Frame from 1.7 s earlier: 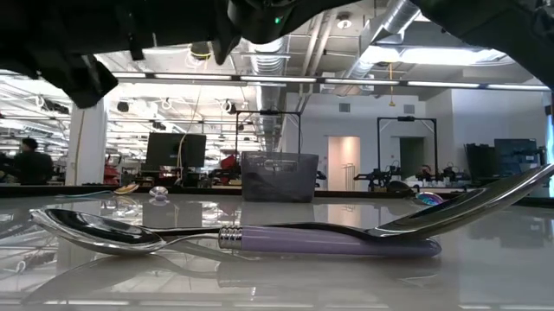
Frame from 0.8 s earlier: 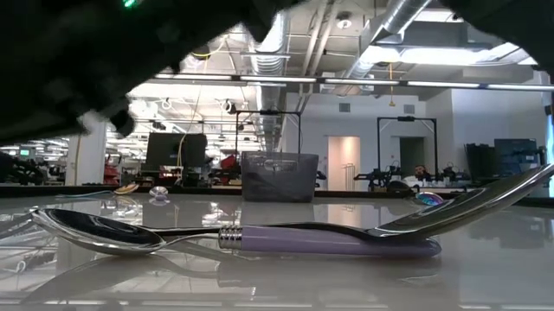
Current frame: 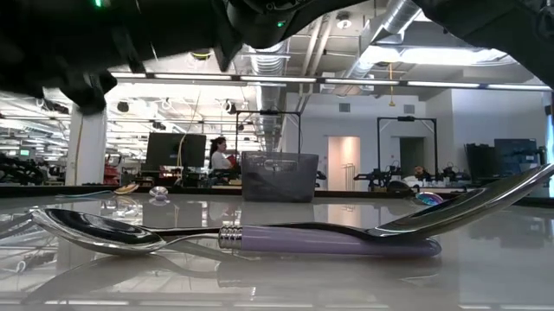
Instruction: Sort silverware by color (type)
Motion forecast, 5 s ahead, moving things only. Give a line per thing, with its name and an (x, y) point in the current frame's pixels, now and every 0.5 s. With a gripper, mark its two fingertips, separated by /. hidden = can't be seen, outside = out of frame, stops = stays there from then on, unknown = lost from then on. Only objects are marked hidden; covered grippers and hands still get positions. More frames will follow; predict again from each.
iridescent spoon with golden bowl: (102, 192) (102, 192) (102, 192) (102, 192) (102, 192) (102, 192) (102, 192) (103, 192) (109, 189) (122, 173) (122, 101)
robot's left gripper: (84, 83)/(84, 83) (83, 84)/(83, 84) (78, 96)/(78, 96) (114, 103)/(114, 103) (190, 103)/(190, 103) (151, 158)/(151, 158) (113, 171)/(122, 174) (111, 190)/(122, 194) (107, 199)/(108, 200) (137, 177)/(137, 177) (164, 109)/(164, 109)
robot's right gripper: outside outside (190, 29)/(190, 29) (339, 79)/(339, 79) (328, 108)/(328, 109) (341, 106)/(341, 107) (369, 130)/(369, 130) (349, 135)/(349, 135) (345, 139)/(345, 139) (348, 137)/(347, 137) (343, 131)/(343, 131)

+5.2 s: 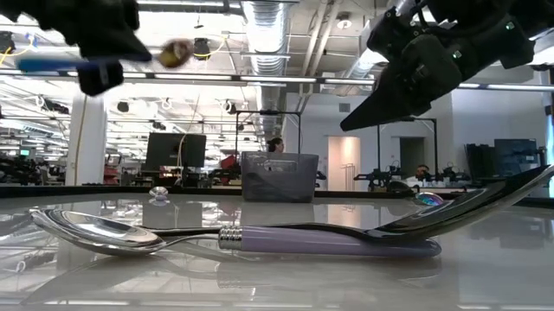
iridescent spoon with golden bowl: (108, 60) (65, 3) hidden hidden hidden hidden hidden hidden hidden hidden hidden
robot's left gripper: (155, 66)/(155, 66) outside outside outside outside outside outside (84, 51)/(79, 43) (193, 49)/(186, 40) (285, 171)/(260, 174) (270, 187)/(230, 192)
robot's right gripper: (341, 128)/(341, 128) (339, 113)/(338, 114) (338, 82)/(338, 83) (336, 73)/(336, 75) (337, 76)/(337, 77) (337, 75)/(337, 77) (337, 73)/(337, 75) (334, 63)/(334, 65) (339, 64)/(339, 66) (352, 74)/(352, 76) (354, 80)/(353, 81)

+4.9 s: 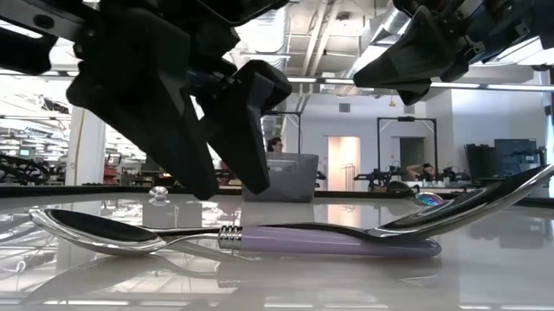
plain silver spoon: (368, 221) (370, 222) (371, 222) (358, 204) (304, 154) (248, 113) (255, 125) (273, 134) (279, 144) hidden hidden
purple-handled spoon: (234, 238) (235, 238) (235, 238) (233, 240) (217, 238) (204, 236) stops
robot's left gripper: (270, 188)/(229, 193) (278, 215)/(240, 225) (273, 219)/(235, 231) (256, 285)/(231, 301) (282, 201)/(282, 202) (241, 119)/(241, 119) (256, 125)/(256, 125) (275, 133)/(275, 133) (281, 144)/(281, 144) (273, 150)/(275, 149) (269, 137)/(276, 135)
robot's right gripper: (354, 80)/(354, 82) (359, 75)/(358, 76) (358, 75)/(357, 77) (359, 76)/(358, 78) (360, 75)/(359, 77) (361, 75)/(360, 77) (361, 74)/(360, 76) (361, 75)/(360, 76) (366, 88)/(364, 89) stops

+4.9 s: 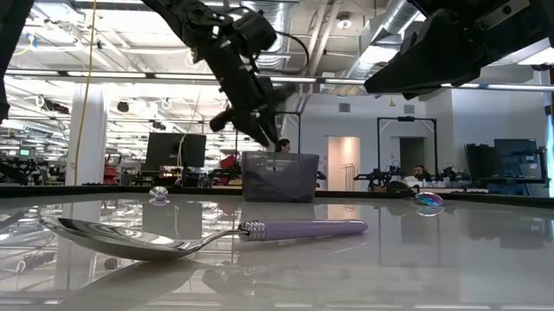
purple-handled spoon: (158, 194) (158, 194) (158, 194) (158, 194) (158, 194) (158, 194) (158, 194) (161, 187) (196, 157) (220, 99) (227, 26)
robot's left gripper: (270, 147)/(277, 145) (219, 106)/(225, 104) (176, 136)/(184, 136) (166, 159)/(182, 158) (162, 171)/(179, 171) (156, 185)/(174, 184) (152, 197)/(170, 195) (156, 197)/(159, 197) (192, 178)/(195, 178) (239, 116)/(241, 115) outside
robot's right gripper: (366, 87)/(365, 88) (366, 94)/(365, 95) (364, 95)/(363, 96) (365, 97)/(364, 98) (362, 96)/(361, 97) (361, 97)/(360, 98) (360, 96)/(359, 97) (359, 91)/(358, 92) (353, 77)/(353, 79) (346, 70)/(345, 71) (325, 49)/(324, 51)

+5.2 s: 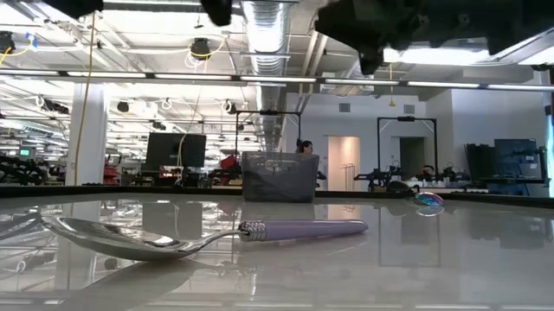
robot's left gripper: outside outside outside outside outside (258, 76)/(256, 63) (242, 72)/(233, 61) (240, 75)/(229, 64) (246, 75)/(235, 68) (247, 78)/(239, 70) (245, 81)/(236, 73)
robot's right gripper: (318, 20)/(315, 29) outside outside outside outside/(295, 0) (405, 41)/(400, 57) outside outside outside outside outside

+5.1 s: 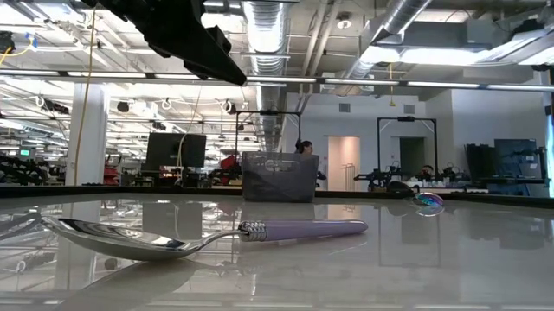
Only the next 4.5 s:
iridescent rainbow spoon: (426, 199) (426, 199) (426, 199) (426, 199) (426, 199) (426, 199) (428, 197) (389, 156) (336, 83) (222, 14)
robot's left gripper: (246, 78)/(238, 70) (237, 73)/(227, 62) (233, 76)/(221, 65) (204, 115)/(191, 112) (204, 115)/(190, 114) (214, 106)/(200, 104) (215, 106)/(200, 104) (202, 118)/(187, 117) (163, 79)/(144, 74) (111, 31)/(90, 13)
robot's right gripper: outside (425, 120)/(435, 131) (400, 157)/(416, 159) (405, 168)/(428, 172) (407, 187)/(432, 190) (410, 197)/(434, 201) (418, 198)/(420, 199) (375, 162)/(376, 163) (318, 80)/(319, 81) outside

